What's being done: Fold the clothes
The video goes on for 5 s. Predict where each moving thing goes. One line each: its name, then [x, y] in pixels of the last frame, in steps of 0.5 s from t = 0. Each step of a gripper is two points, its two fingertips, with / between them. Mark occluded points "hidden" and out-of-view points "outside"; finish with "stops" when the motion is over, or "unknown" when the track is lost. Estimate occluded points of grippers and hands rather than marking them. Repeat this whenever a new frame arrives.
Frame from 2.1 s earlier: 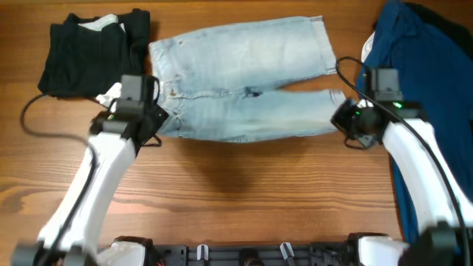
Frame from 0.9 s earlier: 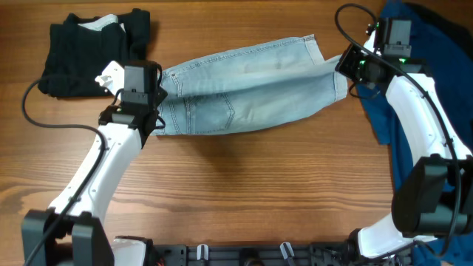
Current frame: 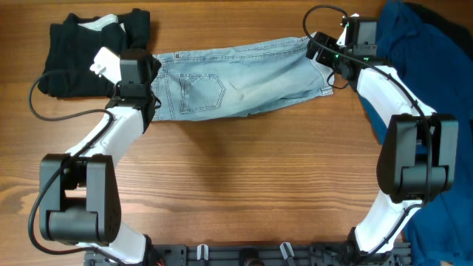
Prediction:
light blue denim shorts: [241, 81] [241, 81] [241, 81] [247, 86] [250, 89] [250, 89] [250, 89] [250, 89] [237, 89] [223, 86] [236, 84]
robot's left gripper: [121, 81]/[141, 54] [135, 105]/[166, 90] [140, 111]/[171, 98] [142, 115]/[173, 102] [153, 92]/[179, 84] [136, 84]/[167, 73] [150, 92]/[177, 87] [168, 96]/[188, 96] [161, 96]/[162, 96] [149, 73]/[150, 73] [179, 65]/[180, 65]
robot's right gripper: [310, 44]/[339, 54] [306, 73]/[335, 78] [303, 76]/[303, 76] [320, 110]/[320, 110] [330, 82]/[343, 84] [333, 83]/[333, 83] [327, 90]/[327, 90] [327, 90]/[327, 90] [319, 94]/[320, 94] [300, 86]/[304, 87] [295, 90]/[295, 90]

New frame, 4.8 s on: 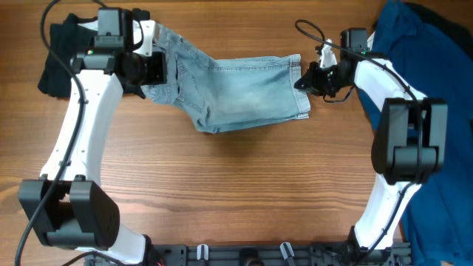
light blue denim shorts: [225, 85] [251, 83] [255, 93] [256, 95] [256, 95] [258, 84] [254, 76] [255, 74] [255, 72] [246, 70] [246, 70]
robot's left gripper: [164, 70]/[165, 70] [223, 66]/[224, 66] [227, 76]/[260, 79] [193, 76]/[227, 75] [178, 77]/[211, 73] [178, 77]/[211, 72] [178, 76]/[211, 72] [214, 78]/[245, 82] [211, 104]/[236, 123] [173, 87]/[202, 104] [260, 70]/[286, 92]
robot's right gripper: [296, 86]/[297, 86] [295, 90]/[295, 90] [297, 86]/[297, 86] [294, 74]/[305, 77] [283, 78]/[293, 81] [284, 58]/[284, 58] [265, 35]/[291, 32] [313, 18]/[344, 20] [313, 22]/[345, 24] [313, 23]/[344, 25] [349, 27]/[380, 36]

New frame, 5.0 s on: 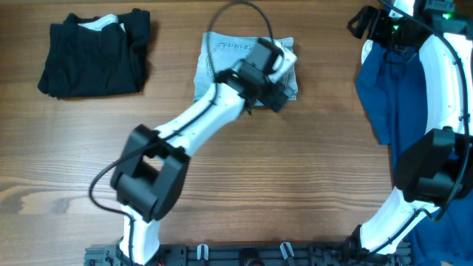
light blue denim shorts: [246, 70] [238, 70] [230, 70] [222, 70] hidden hidden [91, 18] [89, 53] stops
robot's left gripper: [260, 70]/[286, 92] [273, 77]/[296, 99] [279, 83]/[286, 90] [249, 60]/[251, 62] outside outside [94, 36]/[100, 42] [138, 49]/[165, 55] [157, 52]/[183, 52] stops
robot's right gripper: [349, 27]/[380, 36] [349, 31]/[380, 41] [349, 31]/[379, 41] [349, 32]/[379, 42] [343, 34]/[373, 43] [331, 36]/[361, 43] [326, 35]/[357, 43] [326, 35]/[356, 42] [309, 28]/[349, 14] [321, 21]/[364, 4] [326, 78]/[372, 63]

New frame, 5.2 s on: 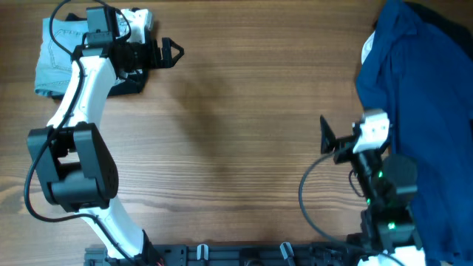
robot's left gripper: [157, 53]/[183, 52] [157, 53]/[183, 52] [157, 53]/[183, 52] [156, 53]/[182, 52] [129, 45]/[167, 58] [133, 128]/[172, 139] [131, 139]/[170, 146] stops
robot's right gripper: [323, 117]/[363, 107] [319, 141]/[356, 134] [323, 138]/[361, 131] stops

